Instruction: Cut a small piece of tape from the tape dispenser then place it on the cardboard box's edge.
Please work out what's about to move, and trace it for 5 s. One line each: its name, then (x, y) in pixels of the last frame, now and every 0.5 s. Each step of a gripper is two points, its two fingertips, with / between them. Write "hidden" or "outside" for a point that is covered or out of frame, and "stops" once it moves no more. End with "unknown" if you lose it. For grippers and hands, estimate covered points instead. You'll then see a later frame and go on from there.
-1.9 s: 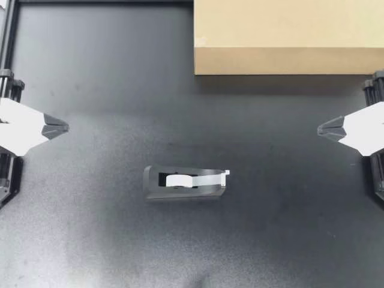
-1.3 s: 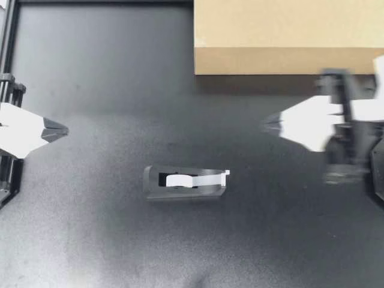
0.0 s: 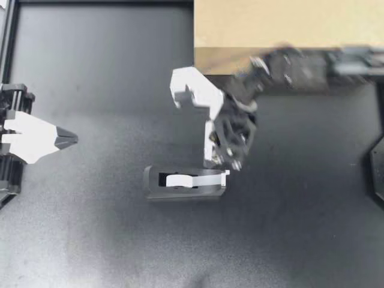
small piece of translucent white tape: (212, 179) (212, 179) (212, 179) (212, 180) (212, 181) (216, 182) (233, 179) (239, 179) (240, 181) (232, 158) (225, 136)
robot's left gripper: (67, 141)/(67, 141) (72, 142)/(72, 142) (74, 143)/(74, 143) (74, 143)/(74, 143) (74, 145)/(74, 145) (74, 144)/(74, 145) (74, 144)/(74, 145) (74, 145)/(74, 145) (79, 146)/(79, 146) (98, 136)/(97, 154) (136, 131)/(136, 158)
robot's right gripper: (210, 164)/(210, 164) (202, 168)/(202, 160) (206, 176)/(207, 163) (207, 185)/(208, 173) (209, 181)/(209, 179) (210, 182)/(210, 181) (229, 178)/(229, 177) (236, 180)/(236, 179) (237, 179)/(237, 178) (237, 161)/(237, 160) (228, 134)/(228, 133)

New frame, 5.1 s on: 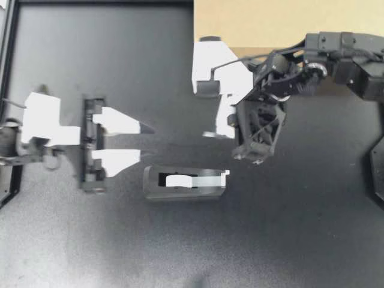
small piece of translucent white tape: (216, 136) (196, 135) (190, 136) (189, 137) (189, 137) (190, 128) (195, 84) (197, 52) (198, 42) stops
robot's left gripper: (143, 131)/(143, 158) (166, 129)/(166, 157) (173, 129)/(174, 157) (175, 132)/(176, 147) (174, 140)/(174, 140) (174, 139)/(174, 140) (175, 96)/(175, 97) (186, 51)/(187, 51) (187, 46)/(188, 46) stops
robot's right gripper: (222, 134)/(222, 132) (200, 133)/(200, 132) (193, 135)/(193, 133) (192, 136)/(191, 134) (193, 137)/(193, 135) (190, 149)/(190, 122) (206, 104)/(209, 77) (216, 58)/(220, 46) (211, 41)/(212, 40) (209, 43)/(209, 42) (204, 42)/(205, 41)

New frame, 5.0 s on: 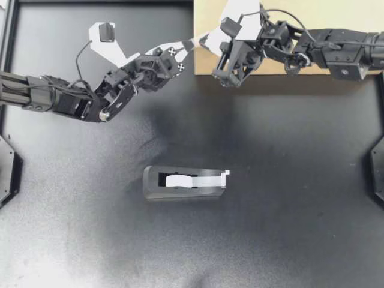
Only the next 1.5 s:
robot's left gripper: (188, 45)/(188, 45) (188, 46)/(188, 46) (184, 48)/(192, 45) (175, 57)/(185, 56)
robot's right gripper: (204, 42)/(205, 41) (199, 37)/(200, 35) (197, 35)/(198, 34) (195, 26)/(196, 25)

